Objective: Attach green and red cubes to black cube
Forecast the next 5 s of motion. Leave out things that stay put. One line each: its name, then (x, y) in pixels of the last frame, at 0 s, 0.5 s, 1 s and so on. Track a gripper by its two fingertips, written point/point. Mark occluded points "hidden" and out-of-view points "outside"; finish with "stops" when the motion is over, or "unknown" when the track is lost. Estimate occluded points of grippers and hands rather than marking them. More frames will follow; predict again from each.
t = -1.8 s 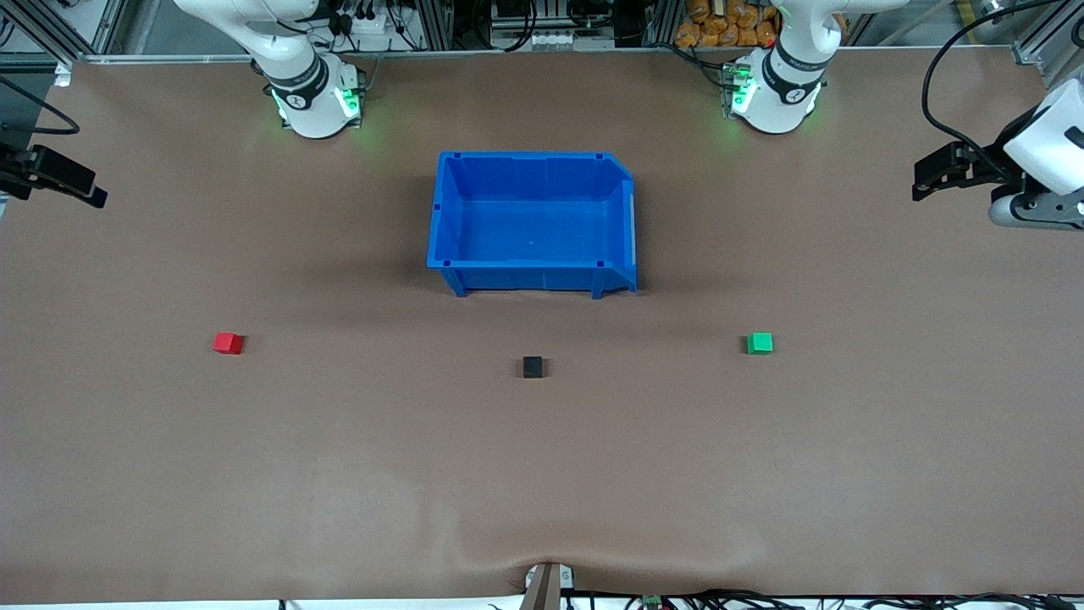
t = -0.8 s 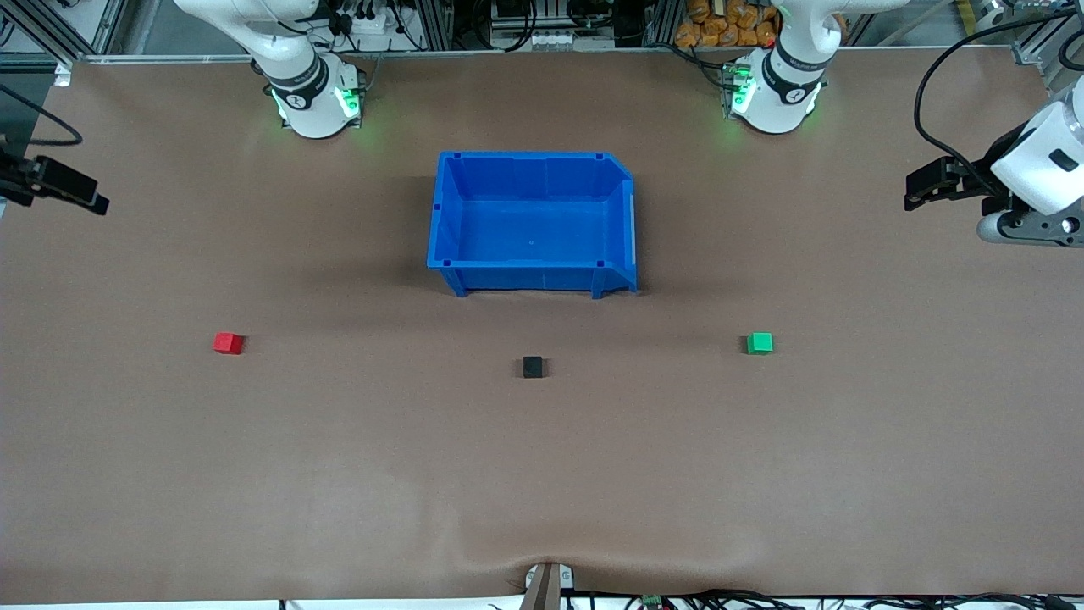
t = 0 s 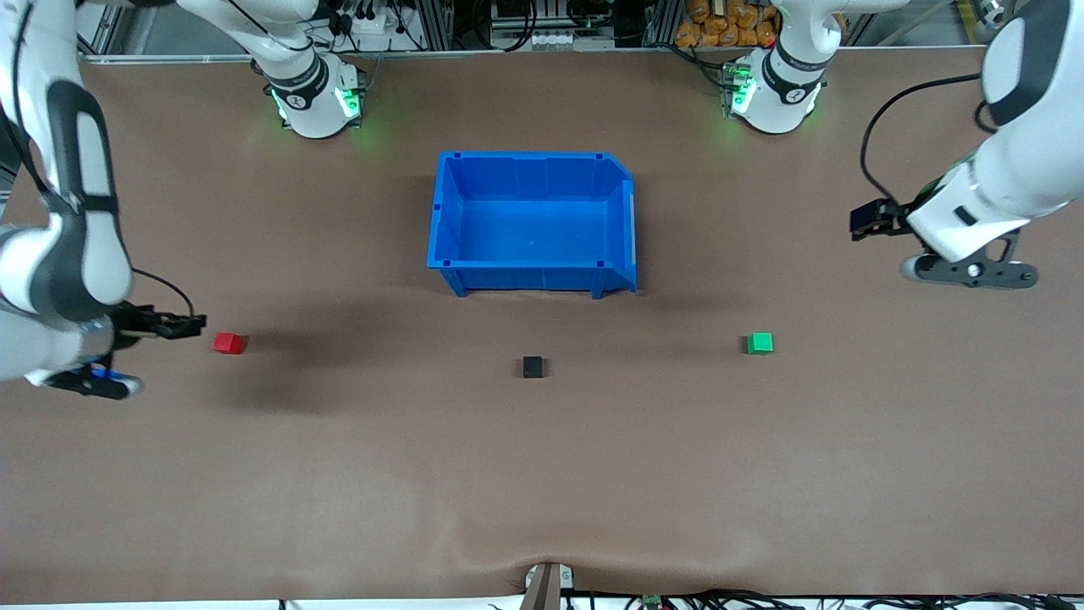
red cube: (229, 342) (229, 342) (227, 342) (249, 342) (325, 351) (417, 362) (489, 371) (504, 367) (511, 364) stops
green cube: (761, 342) (761, 342) (761, 342) (761, 342) (761, 342) (761, 342) (761, 342) hidden hidden (718, 348) (635, 334)
robot's left gripper: (859, 241)/(926, 247) (798, 284)/(855, 287) (754, 316)/(804, 318) (749, 336)/(796, 337) (739, 345)/(784, 345) (740, 348)/(784, 350) (742, 352)/(782, 354) (750, 358)/(769, 358) (756, 365)/(774, 363) (732, 369)/(744, 356) (645, 349)/(649, 331)
robot's right gripper: (154, 310)/(203, 319) (188, 342)/(232, 349) (210, 344)/(240, 349) (227, 344)/(245, 349) (342, 335)/(353, 351) (434, 356)/(438, 376) (490, 362)/(490, 381) (504, 360)/(504, 379) (512, 354)/(512, 376) (474, 364)/(473, 412) (344, 347)/(353, 400)

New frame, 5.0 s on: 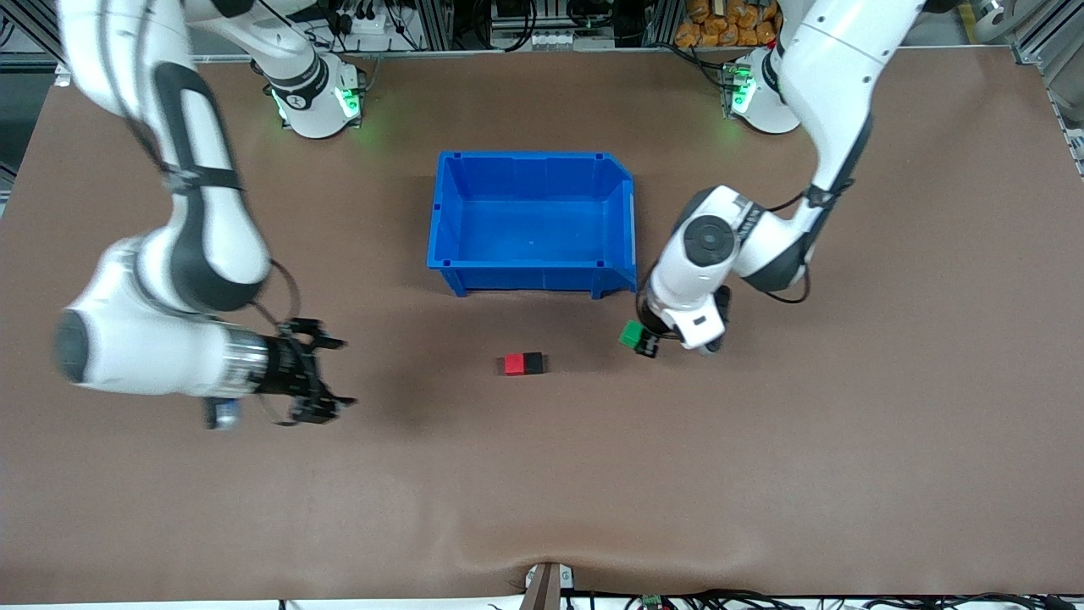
green cube: (633, 334) (603, 341) (579, 348) (569, 356) (563, 362) (559, 362) stops
robot's left gripper: (643, 348)/(647, 331) (606, 347)/(605, 329) (588, 356)/(587, 338) (583, 366)/(581, 348) (577, 368)/(574, 351) (569, 368)/(567, 351) (566, 369)/(563, 349) (580, 385)/(576, 348) (651, 399)/(653, 356) (741, 383)/(756, 338) (819, 346)/(848, 309)
robot's right gripper: (340, 346)/(350, 399) (190, 291)/(230, 326) (84, 227)/(142, 237) (97, 200)/(154, 206) (68, 186)/(129, 195) (48, 194)/(117, 197) stops

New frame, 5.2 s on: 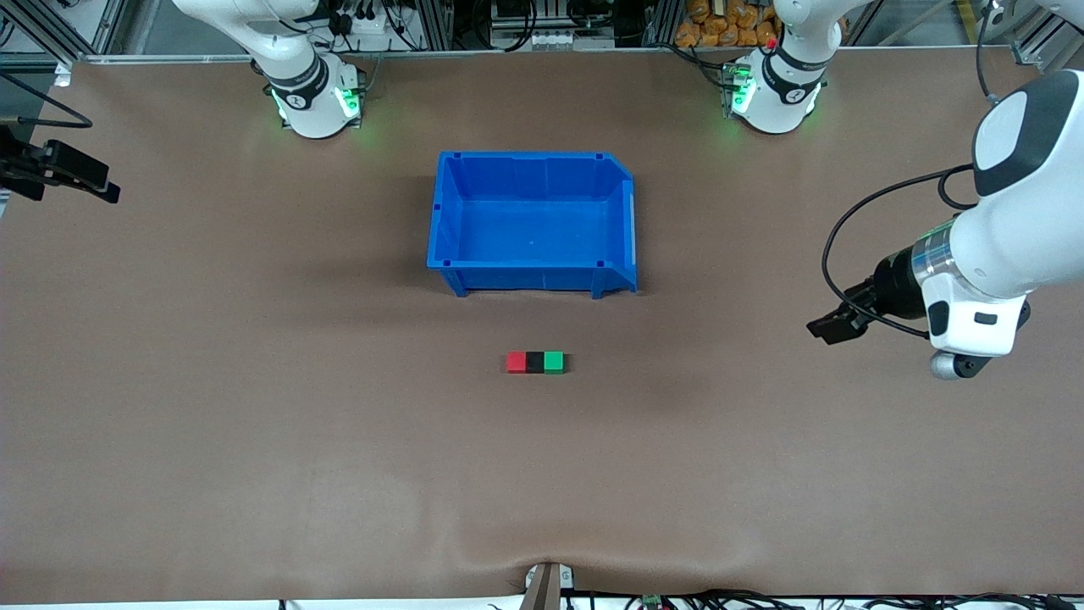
robot's left gripper: (819, 331)/(854, 299) (845, 313)/(892, 294) (880, 259)/(934, 252) (896, 223)/(955, 224) (912, 213)/(975, 215) (915, 206)/(979, 208) (920, 205)/(985, 206) (919, 206)/(984, 206) (913, 209)/(979, 208) (916, 210)/(986, 210) (917, 209)/(990, 210)

